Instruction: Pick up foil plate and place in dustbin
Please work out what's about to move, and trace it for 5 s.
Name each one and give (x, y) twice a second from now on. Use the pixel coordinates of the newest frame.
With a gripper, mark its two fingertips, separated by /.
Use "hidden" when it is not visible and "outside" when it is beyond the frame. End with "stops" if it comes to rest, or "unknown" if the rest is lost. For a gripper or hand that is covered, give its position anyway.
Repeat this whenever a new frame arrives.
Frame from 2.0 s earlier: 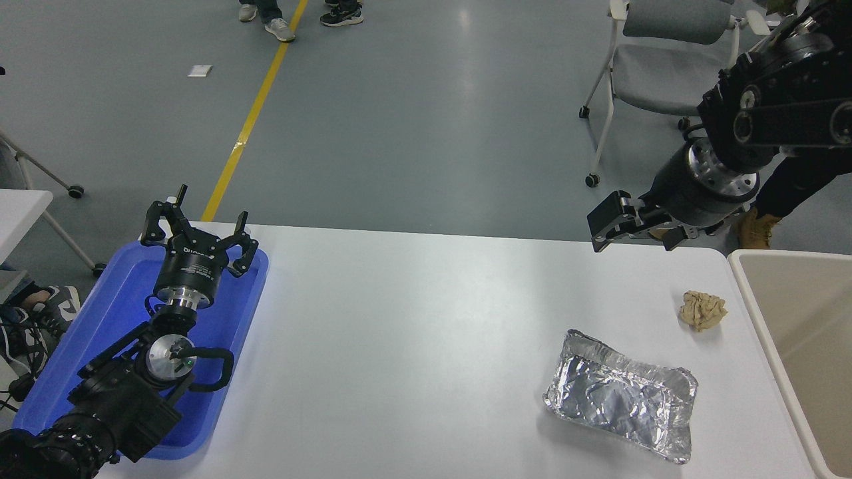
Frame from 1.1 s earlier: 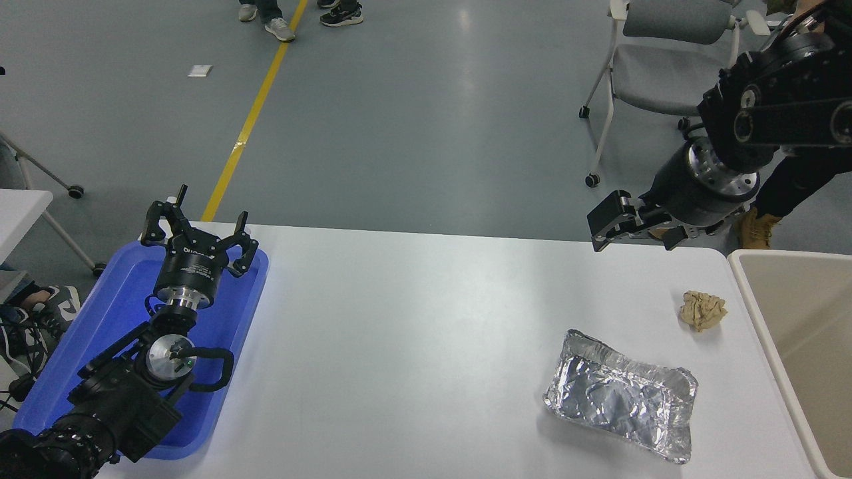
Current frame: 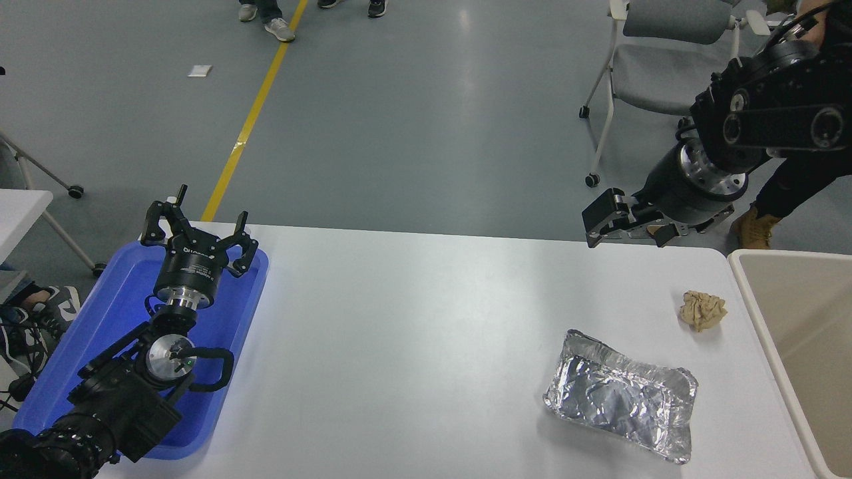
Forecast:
crumpled foil tray: (620, 395) (620, 395) (620, 395) (620, 395) (620, 395) (620, 395) (620, 395) (620, 395) (622, 396) (630, 398) (637, 329)
robot's right gripper: (596, 240)/(659, 239) (593, 234)/(656, 234) (604, 239)/(667, 242) (660, 262)/(725, 272) (724, 318)/(792, 339) (720, 375)/(784, 400) (686, 398)/(744, 423) (674, 406)/(723, 428) (686, 421)/(687, 421) (687, 420)/(687, 420) (693, 357)/(693, 357)

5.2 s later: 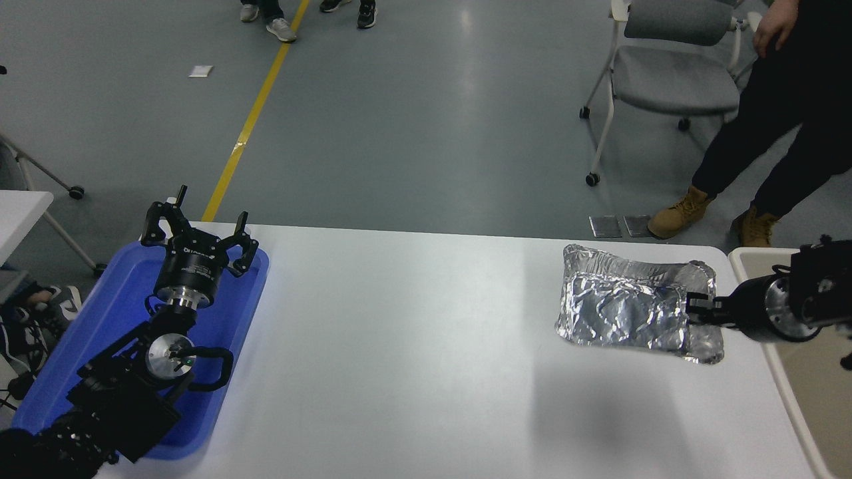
crumpled foil tray: (639, 303) (646, 250) (652, 217) (676, 195) (794, 205) (835, 257) (846, 298) (842, 339) (836, 373) hidden hidden
robot's right gripper: (695, 324)/(695, 324) (713, 250)/(713, 250) (718, 221)/(718, 221) (732, 211)/(732, 211) outside outside outside outside outside outside (849, 198)/outside

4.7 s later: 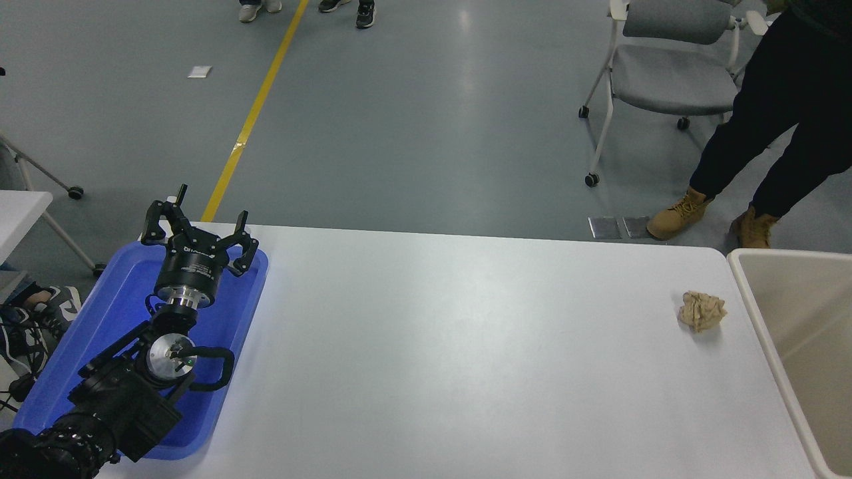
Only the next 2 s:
robot's right gripper: outside (799, 165)/(844, 202) (695, 160)/(746, 182) (663, 199)/(724, 209) (663, 216)/(730, 217)

